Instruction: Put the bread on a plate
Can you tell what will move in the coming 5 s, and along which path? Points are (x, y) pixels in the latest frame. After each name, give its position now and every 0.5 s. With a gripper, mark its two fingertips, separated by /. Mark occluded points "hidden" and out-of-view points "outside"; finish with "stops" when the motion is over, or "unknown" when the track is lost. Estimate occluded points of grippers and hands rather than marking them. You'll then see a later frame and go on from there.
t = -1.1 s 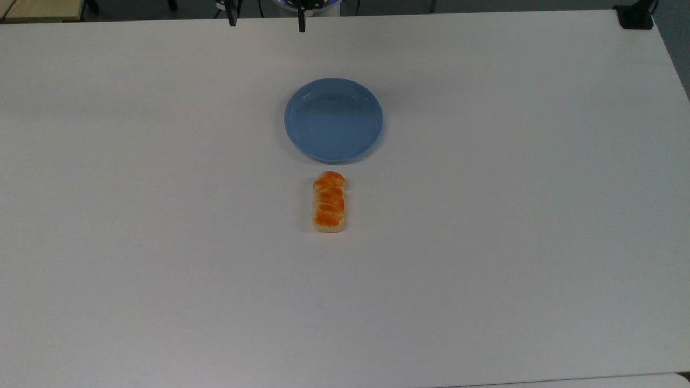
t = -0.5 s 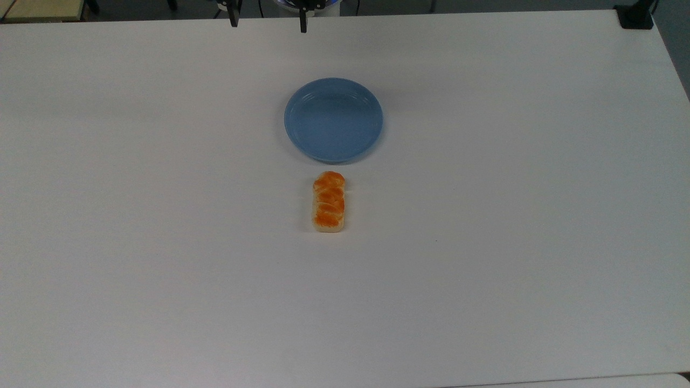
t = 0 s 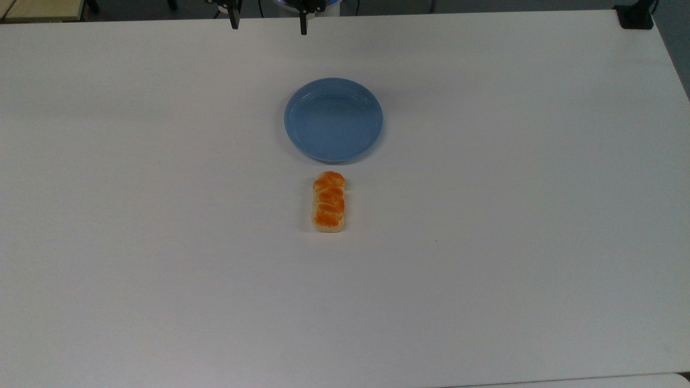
golden bread loaf: (329, 202) (329, 202) (329, 202) (329, 202) (329, 202) (329, 202) (329, 202) (327, 199) (320, 165) (314, 122) (321, 108)
black two-finger gripper: (235, 28)/(304, 34) (239, 41)/(307, 46) (242, 77)/(309, 82) (258, 123)/(321, 127) (287, 173)/(344, 174) (305, 203)/(354, 204) (309, 208)/(348, 209) (312, 206)/(343, 208) (304, 171)/(337, 173) (298, 128)/(331, 129) (305, 114)/(337, 115)

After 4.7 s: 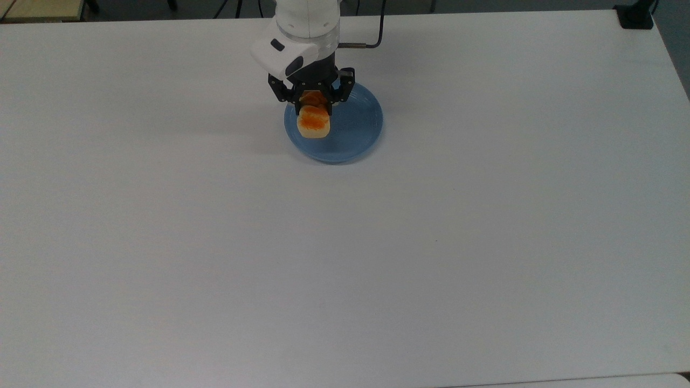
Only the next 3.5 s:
golden bread loaf: (314, 109) (328, 108) (336, 119) (339, 123) stops
black two-finger gripper: (298, 114)/(330, 115) (312, 114)/(343, 114) (322, 126)/(351, 126) (316, 123)/(359, 125) (304, 99)/(359, 103) (279, 68)/(340, 73) (252, 44)/(318, 50) (232, 32)/(301, 37)

